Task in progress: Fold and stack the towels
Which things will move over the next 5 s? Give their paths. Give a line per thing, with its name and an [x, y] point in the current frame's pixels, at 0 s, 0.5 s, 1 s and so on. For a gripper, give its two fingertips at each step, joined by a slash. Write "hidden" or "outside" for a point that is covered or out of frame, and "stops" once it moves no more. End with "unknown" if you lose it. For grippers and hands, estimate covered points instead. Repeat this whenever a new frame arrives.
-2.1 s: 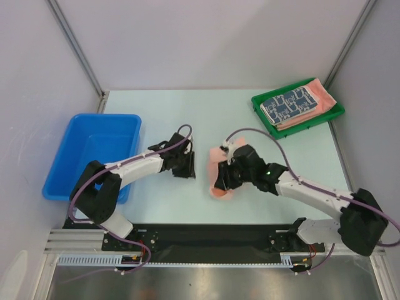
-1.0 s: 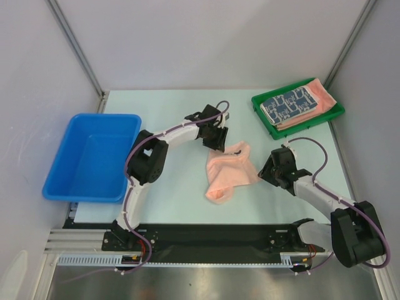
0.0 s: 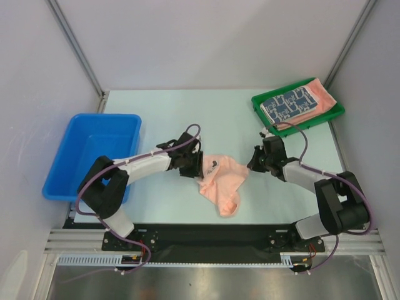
pink towel with panda motif: [223, 181] [221, 181] [221, 176] [220, 171] [219, 166] [230, 158] [233, 152] [218, 149] [216, 141] [216, 149] [217, 154]
robot's left gripper: [194, 176]/[202, 176] [193, 158]/[200, 158] [197, 156]/[203, 156] [202, 155]/[202, 155] [196, 150]/[196, 150] [172, 100]/[172, 100] [186, 129]/[186, 129] [186, 86]/[186, 86] [189, 92]/[189, 92] [185, 117]/[185, 117] [192, 147]/[192, 147]
robot's right gripper: [248, 166]/[248, 166] [244, 167]/[244, 167] [244, 168]/[244, 168] [244, 167]/[244, 167] [245, 145]/[245, 145] [267, 109]/[267, 109] [282, 127]/[282, 127] [253, 88]/[253, 88] [237, 85]/[237, 85] [244, 120]/[244, 120] [250, 140]/[250, 140]

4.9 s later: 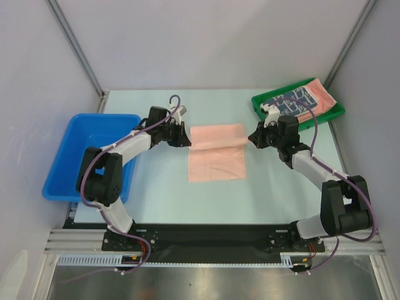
robot's left gripper: [191, 144]/[191, 144] [190, 146]/[190, 146] [189, 167]/[189, 167] [187, 173]/[191, 173] [188, 175]/[192, 175] [188, 182]/[190, 182] [185, 181]/[191, 181] [187, 179]/[192, 179] [189, 178]/[189, 178] [188, 172]/[188, 172] [197, 126]/[197, 126]
robot's right gripper: [249, 137]/[249, 137] [250, 145]/[250, 145] [248, 166]/[248, 166] [246, 172]/[251, 172] [245, 172]/[249, 172] [244, 177]/[247, 177] [244, 177]/[247, 177] [244, 178]/[246, 179] [245, 178]/[245, 178] [245, 174]/[245, 174] [244, 118]/[244, 118]

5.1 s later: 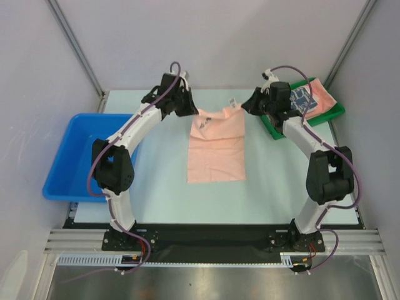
pink towel with panda motif: [217, 146] [216, 139] [216, 151] [216, 156] [215, 159] stops
robot's left gripper: [197, 114]/[197, 114] [196, 100]/[196, 100] [191, 144]/[191, 144] [193, 169]/[193, 169] [190, 179]/[190, 179] [190, 172]/[190, 172] [187, 189]/[187, 189] [184, 189]/[189, 189] [188, 139]/[193, 139] [184, 142]/[188, 142] [180, 134]/[186, 135]
robot's right gripper: [242, 107]/[242, 107] [234, 95]/[234, 95] [242, 137]/[242, 137] [247, 160]/[247, 160] [244, 173]/[244, 173] [244, 165]/[244, 165] [245, 180]/[245, 180] [244, 177]/[248, 178] [234, 136]/[235, 136] [230, 135]/[232, 135] [233, 129]/[237, 128]

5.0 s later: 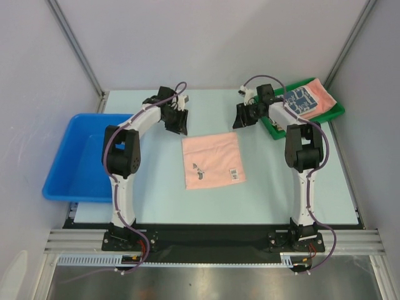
pink towel with panda motif: [213, 161] [213, 161] [213, 161] [213, 157] [213, 153] [213, 150] [214, 158] [214, 161] stops
robot's left gripper: [180, 133]/[187, 134] [181, 137]/[187, 139] [185, 139]/[185, 139] [186, 134]/[186, 134] [185, 124]/[185, 124] [183, 124]/[183, 124] [189, 145]/[189, 145] [189, 163]/[189, 163] [189, 172]/[189, 172] [187, 174]/[189, 175] [190, 157]/[194, 159]
robot's right gripper: [233, 128]/[238, 127] [232, 133]/[235, 132] [234, 135]/[234, 134] [236, 132]/[236, 132] [238, 121]/[238, 121] [240, 124]/[240, 124] [241, 143]/[241, 143] [240, 155]/[240, 155] [242, 161]/[242, 161] [239, 169]/[243, 168] [236, 159]/[241, 159]

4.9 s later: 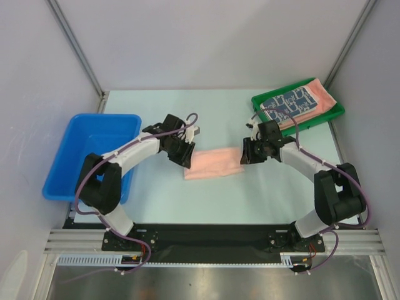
pink towel with panda motif: [214, 163] [214, 163] [214, 163] [214, 164] [214, 164] [214, 164] [214, 164] [222, 156] [241, 134] [269, 114] [286, 105]
robot's left gripper: [186, 165]/[190, 167] [189, 160]/[193, 160] [185, 149]/[191, 150] [189, 183]/[193, 183] [192, 163]/[198, 163] [189, 181]/[193, 180] [188, 180]/[193, 180] [182, 167]/[189, 166] [172, 150]/[179, 151] stops
robot's right gripper: [241, 163]/[246, 162] [236, 167]/[239, 167] [233, 164]/[237, 164] [235, 176]/[238, 176] [238, 161]/[244, 160] [234, 160]/[241, 160] [233, 164]/[235, 164] [241, 155]/[241, 155] [256, 119]/[256, 119] [286, 104]/[286, 104] [302, 93]/[302, 93]

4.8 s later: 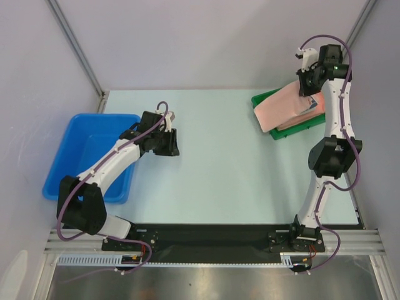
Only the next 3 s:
robot's left gripper: [171, 153]/[178, 153] [174, 155]/[181, 155] [177, 155]/[183, 156] [178, 154]/[184, 155] [180, 148]/[187, 149] [164, 119]/[181, 127] [160, 131]/[176, 141]
robot's right gripper: [301, 94]/[301, 94] [307, 91]/[307, 91] [308, 85]/[308, 85] [304, 94]/[318, 90] [303, 81]/[325, 82] [286, 101]/[304, 107] [274, 128]/[291, 132]

